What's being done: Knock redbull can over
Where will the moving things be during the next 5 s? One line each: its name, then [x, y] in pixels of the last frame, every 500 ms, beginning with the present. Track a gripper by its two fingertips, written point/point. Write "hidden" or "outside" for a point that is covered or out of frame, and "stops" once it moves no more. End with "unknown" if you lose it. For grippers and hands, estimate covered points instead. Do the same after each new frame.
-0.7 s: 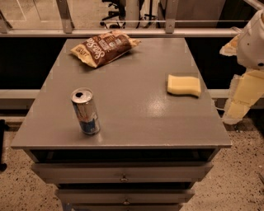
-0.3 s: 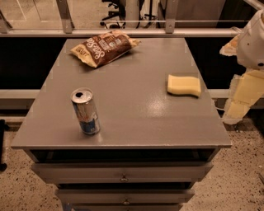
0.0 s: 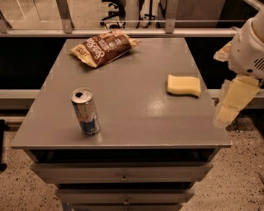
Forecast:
silver and blue Red Bull can: [86, 112] [86, 112] [86, 112] [86, 112] [86, 112] [86, 112] [86, 112] [85, 111] [86, 105] [87, 92] [90, 91]
robot gripper: [219, 124]/[215, 57] [173, 131]/[185, 70] [138, 132]/[163, 76] [130, 138]/[154, 80] [113, 145]/[139, 86] [93, 148]/[122, 89] [76, 141]/[111, 88] [63, 133]/[102, 87] [61, 115]/[103, 74] [60, 92]/[104, 56] [58, 78]/[102, 44]

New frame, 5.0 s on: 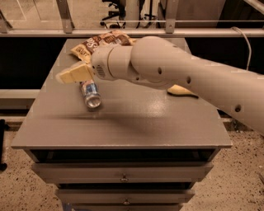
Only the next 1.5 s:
silver and blue Red Bull can: [90, 91] [85, 91] [80, 92] [77, 93]
robot gripper: [58, 78]/[102, 44] [72, 85]/[111, 48] [96, 92]/[130, 52] [115, 97]/[146, 55]

